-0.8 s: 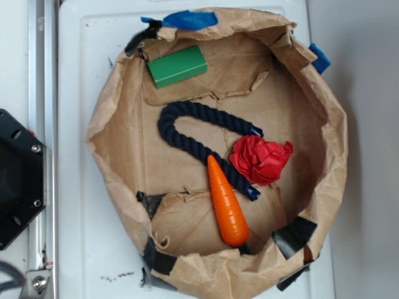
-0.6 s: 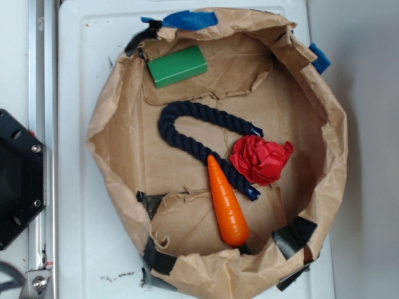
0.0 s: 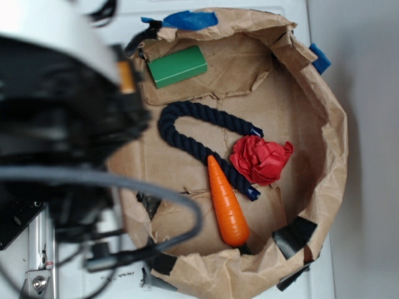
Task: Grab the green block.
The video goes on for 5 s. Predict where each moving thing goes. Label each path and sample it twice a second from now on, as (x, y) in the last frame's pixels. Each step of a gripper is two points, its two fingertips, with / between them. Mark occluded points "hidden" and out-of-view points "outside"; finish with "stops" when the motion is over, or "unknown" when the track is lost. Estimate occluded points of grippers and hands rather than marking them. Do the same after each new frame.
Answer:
black robot gripper: (128, 103)/(112, 196) (204, 105)/(205, 186) (220, 106)/(224, 184) (209, 105)/(214, 178) (199, 104)/(204, 172) (186, 97)/(193, 161) (178, 78)/(186, 143) (177, 54)/(181, 119) (180, 44)/(186, 107) (185, 37)/(196, 97) (188, 35)/(202, 92)

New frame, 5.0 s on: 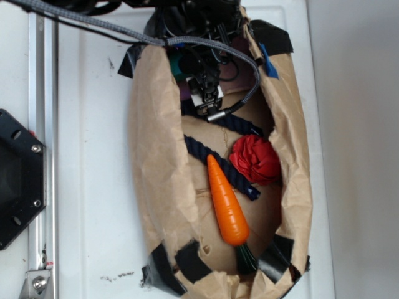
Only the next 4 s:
green block: (178, 66) (178, 66) (179, 70) (178, 78) (175, 81) (173, 85) (186, 103) (202, 126) (213, 139)
black robot gripper: (188, 35)/(202, 92) (190, 37)/(204, 92) (195, 50)/(203, 88) (195, 62)/(202, 93) (194, 65)/(200, 96) (192, 68)/(199, 98) (210, 86)/(217, 119) (232, 107)/(239, 144) (246, 120)/(252, 159)

